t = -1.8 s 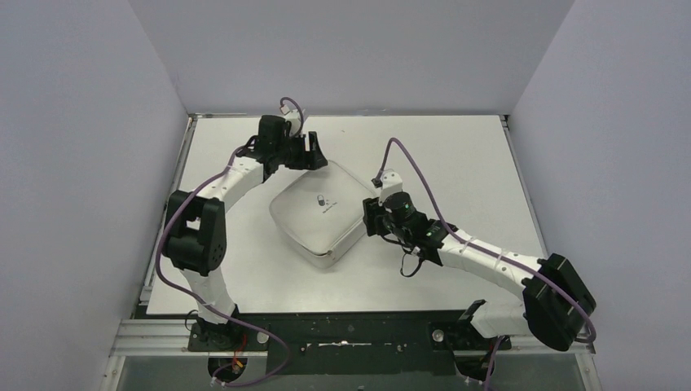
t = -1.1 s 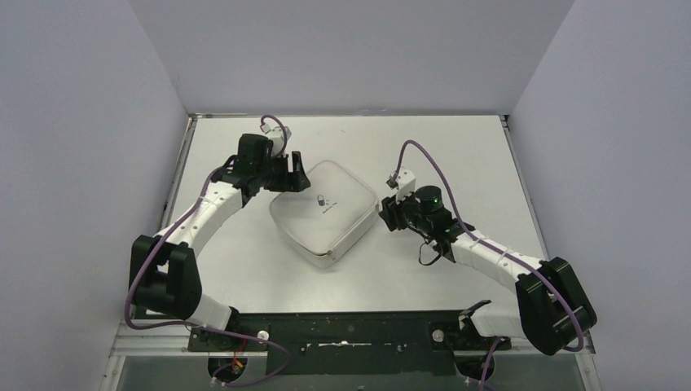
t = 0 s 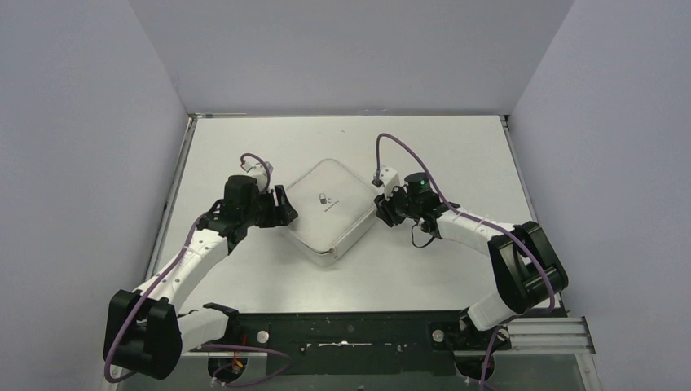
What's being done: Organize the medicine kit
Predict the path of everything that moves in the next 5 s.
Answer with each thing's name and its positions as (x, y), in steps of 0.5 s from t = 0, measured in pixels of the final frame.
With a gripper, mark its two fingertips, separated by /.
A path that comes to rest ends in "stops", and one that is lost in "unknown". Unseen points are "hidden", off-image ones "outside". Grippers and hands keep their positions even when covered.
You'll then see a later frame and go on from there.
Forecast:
white zippered medicine case: (326, 212) (331, 206) (331, 204) (328, 205) (327, 205) (329, 203) (331, 201) stops
right gripper: (376, 213)/(378, 217) (381, 209)/(383, 213) (377, 215)/(379, 220) (366, 230)/(368, 235) (361, 238)/(363, 242) (371, 232)/(373, 236) (377, 227)/(379, 232) (372, 221)/(376, 228) stops

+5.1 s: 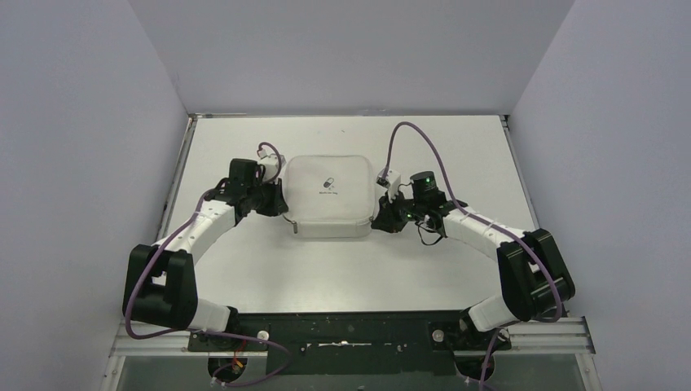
white zippered medicine case: (329, 197) (330, 197) (327, 198) (327, 198) (327, 198) (327, 198) (329, 199) (338, 199) (342, 200) stops
left gripper: (288, 208)/(285, 213) (286, 193)/(283, 199) (282, 180)/(278, 191) (286, 203)/(281, 211) (288, 208)/(282, 216) (289, 215)/(284, 221) (287, 214)/(283, 220) (289, 205)/(286, 209) (300, 203)/(297, 207) (330, 221)/(327, 225) (338, 224)/(335, 228)
right gripper: (371, 224)/(374, 228) (363, 232)/(364, 236) (349, 229)/(352, 234) (347, 208)/(350, 213) (343, 216)/(346, 221) (339, 225)/(342, 230) (346, 225)/(348, 229) (357, 231)/(360, 234) (356, 233)/(358, 236) (350, 234)/(351, 238) (348, 235)/(351, 238)

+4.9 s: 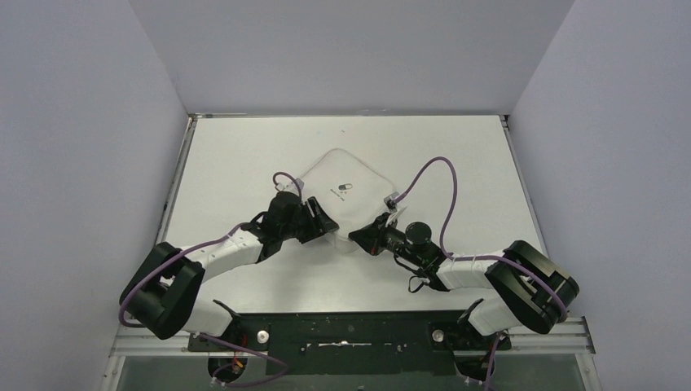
white zippered medicine case: (343, 201) (359, 199) (360, 199) (360, 199) (360, 199) (366, 198) (374, 197) (374, 194) (371, 189) stops
left gripper: (339, 226)/(336, 230) (337, 220)/(335, 224) (322, 208)/(320, 211) (341, 219)/(338, 222) (353, 231)/(350, 235) (355, 229)/(353, 233) (355, 220)/(353, 225) (348, 212)/(346, 216) (334, 198)/(331, 201) stops
right gripper: (348, 234)/(350, 238) (351, 235)/(353, 239) (353, 236)/(354, 240) (351, 235)/(352, 239) (351, 235)/(352, 239) (357, 234)/(360, 238) (358, 232)/(360, 235) (350, 226)/(351, 229) (333, 214)/(335, 217) (327, 220)/(329, 225) (327, 224)/(329, 229)

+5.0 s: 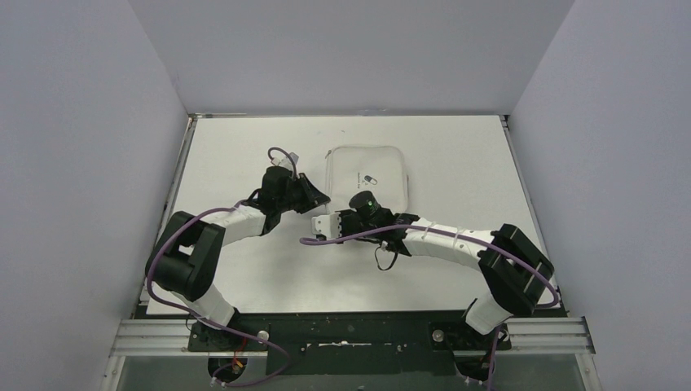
left gripper: (331, 199)/(329, 202) (318, 196)/(316, 199) (315, 189)/(313, 192) (325, 193)/(323, 196) (338, 206)/(336, 210) (344, 210)/(342, 214) (346, 209)/(344, 213) (347, 206)/(346, 211) (349, 204)/(348, 208) (336, 195)/(334, 199) (336, 200)/(330, 207)
right gripper: (327, 224)/(329, 229) (342, 237)/(345, 243) (344, 239)/(347, 244) (340, 232)/(342, 237) (340, 226)/(342, 231) (341, 222)/(343, 226) (353, 220)/(355, 224) (369, 219)/(372, 222) (385, 217)/(388, 220) (375, 214)/(377, 217) (361, 212)/(363, 215)

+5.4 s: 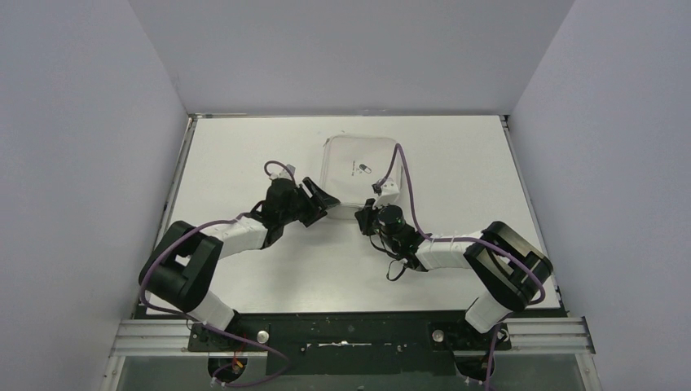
white zippered medicine case: (362, 178) (365, 176) (372, 175) (375, 174) (376, 172) (375, 172) (372, 173) (369, 174) (368, 173) stops
left gripper: (340, 201)/(328, 213) (346, 195)/(337, 204) (348, 191)/(343, 197) (348, 188)/(344, 194) (339, 184)/(336, 189) (332, 182)/(329, 187) (341, 187)/(337, 192) (349, 192)/(345, 197) (351, 194)/(348, 198) (349, 192)/(346, 197) (344, 189)/(340, 193)
right gripper: (355, 212)/(357, 215) (355, 211)/(357, 214) (363, 210)/(365, 213) (380, 211)/(382, 214) (387, 211)/(389, 214) (380, 211)/(383, 214) (369, 211)/(372, 214) (358, 212)/(361, 215) (364, 207)/(366, 210) (389, 196)/(391, 199) (401, 187)/(403, 190)

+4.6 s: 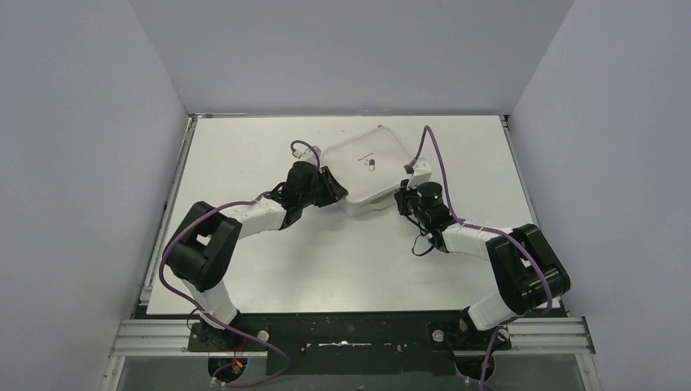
white zippered medicine case: (369, 172) (365, 169) (356, 171) (350, 176) (342, 183) stops
left gripper: (349, 191)/(345, 197) (342, 188)/(339, 192) (314, 179)/(310, 186) (307, 185)/(304, 190) (326, 199)/(322, 203) (332, 203)/(328, 207) (332, 204)/(328, 208) (332, 206)/(329, 210) (332, 205)/(328, 210) (313, 208)/(310, 213) (320, 204)/(316, 210)
right gripper: (394, 193)/(396, 197) (403, 185)/(405, 188) (388, 193)/(390, 196) (367, 206)/(369, 209) (333, 223)/(335, 226) (331, 223)/(333, 227) (336, 225)/(338, 228) (345, 226)/(347, 229) (358, 221)/(360, 224) (388, 204)/(391, 209) (376, 210)/(378, 214)

